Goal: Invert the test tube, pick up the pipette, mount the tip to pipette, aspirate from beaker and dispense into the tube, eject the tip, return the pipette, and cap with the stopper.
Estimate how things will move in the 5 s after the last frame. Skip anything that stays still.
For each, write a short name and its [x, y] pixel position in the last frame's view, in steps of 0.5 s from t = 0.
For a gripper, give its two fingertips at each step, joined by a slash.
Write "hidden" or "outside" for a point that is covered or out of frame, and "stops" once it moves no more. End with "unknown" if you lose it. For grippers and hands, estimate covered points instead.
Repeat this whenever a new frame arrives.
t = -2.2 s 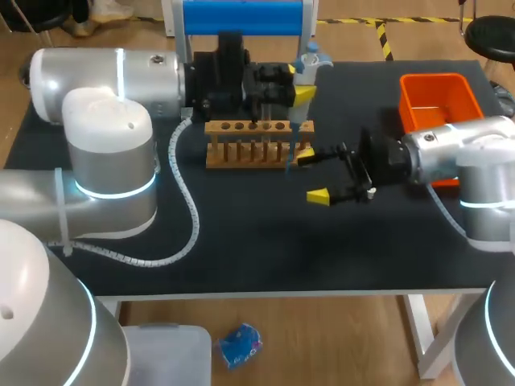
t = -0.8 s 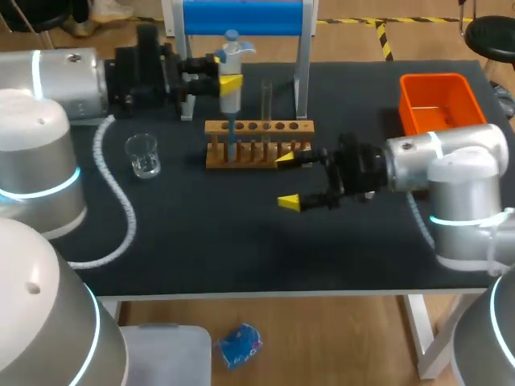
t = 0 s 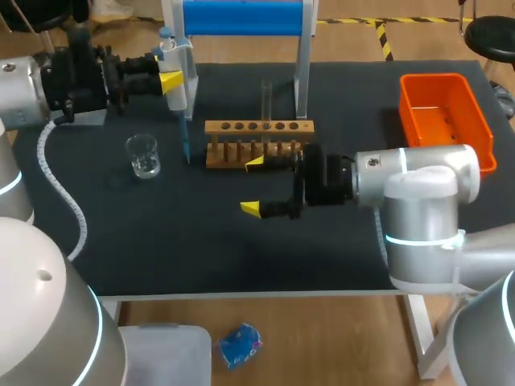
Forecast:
white and blue pipette: [175, 86] [159, 80] [143, 75] [131, 74] [127, 78] [129, 85] [132, 94] [133, 104] [134, 108] [135, 111] [135, 112]
robot's left gripper: [179, 63]/[182, 72] [158, 51]/[161, 61] [141, 50]/[144, 59] [133, 50]/[137, 58] [128, 53]/[131, 61] [132, 59]/[136, 67] [133, 69]/[138, 77] [133, 82]/[138, 90] [137, 88]/[142, 96] stops
robot's right gripper: [238, 205]/[243, 170] [228, 204]/[237, 170] [203, 198]/[216, 168] [177, 189]/[192, 163] [159, 188]/[175, 162] [152, 188]/[169, 163] stops

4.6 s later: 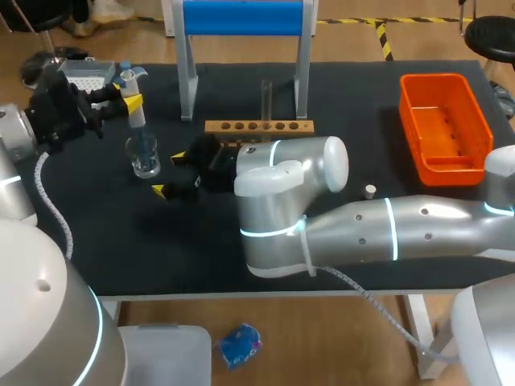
robot's right gripper: [152, 189]/[168, 163] [152, 189]/[168, 163] [152, 189]/[168, 163] [152, 189]/[168, 163] [151, 189]/[168, 163] [157, 191]/[172, 163] [165, 165]/[178, 134] [170, 132]/[182, 100] [172, 96]/[177, 72] [152, 64]/[152, 63] [148, 61]/[148, 61]

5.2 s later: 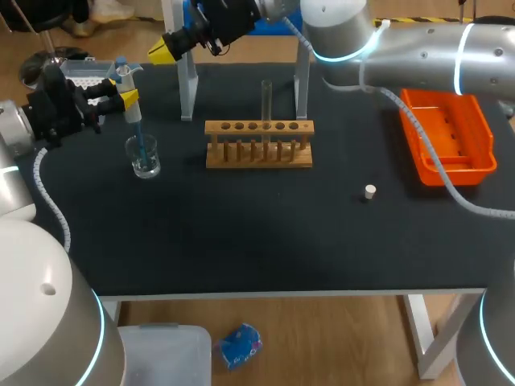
robot's right gripper: [148, 61]/[148, 61] [138, 50]/[138, 50] [116, 45]/[116, 45] [103, 48]/[103, 48] [103, 51]/[103, 51] [105, 56]/[105, 56] [105, 59]/[105, 59] [106, 64]/[106, 64] [108, 69]/[108, 69] [105, 60]/[105, 60] [100, 41]/[100, 41]

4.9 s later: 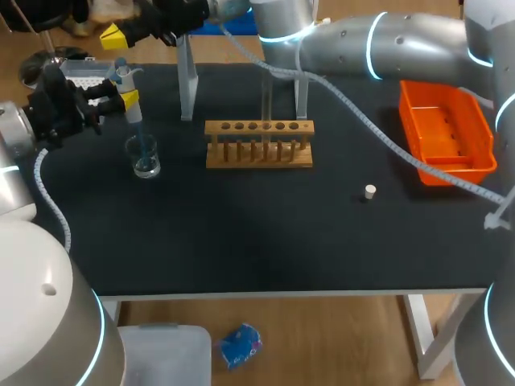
white and blue pipette: [133, 108] [133, 108] [133, 108] [133, 108] [133, 107] [128, 101] [126, 96] [125, 93] stops
robot's left gripper: [131, 84]/[137, 91] [131, 84]/[137, 91] [131, 84]/[137, 91] [131, 84]/[137, 91] [131, 84]/[137, 91] [128, 78]/[133, 86] [126, 73]/[132, 81] [125, 69]/[131, 77] stops
robot's right gripper: [100, 45]/[100, 45] [130, 42]/[119, 29] [203, 55]/[187, 31] [221, 62]/[209, 34] [223, 65]/[214, 35] [255, 68]/[251, 39] [283, 86]/[282, 56] [296, 104]/[295, 75] [295, 116]/[293, 87] [287, 116]/[285, 89] [285, 115]/[283, 88]

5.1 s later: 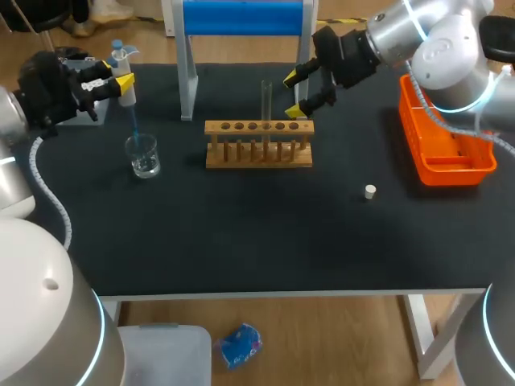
white and blue pipette: [126, 90] [131, 65] [146, 27] [188, 5] [235, 2] [264, 2] [262, 2] [265, 4] [266, 3] [266, 5] [265, 8]
robot's left gripper: [126, 66]/[132, 74] [126, 39]/[132, 47] outside outside outside outside outside outside outside outside outside

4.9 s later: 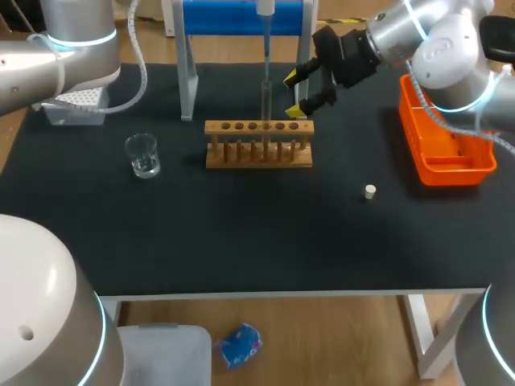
white and blue pipette: [266, 7] [264, 10] [265, 13] [269, 16] [266, 13] [263, 10] [263, 13] [262, 16] [263, 20] [265, 23] [266, 26]

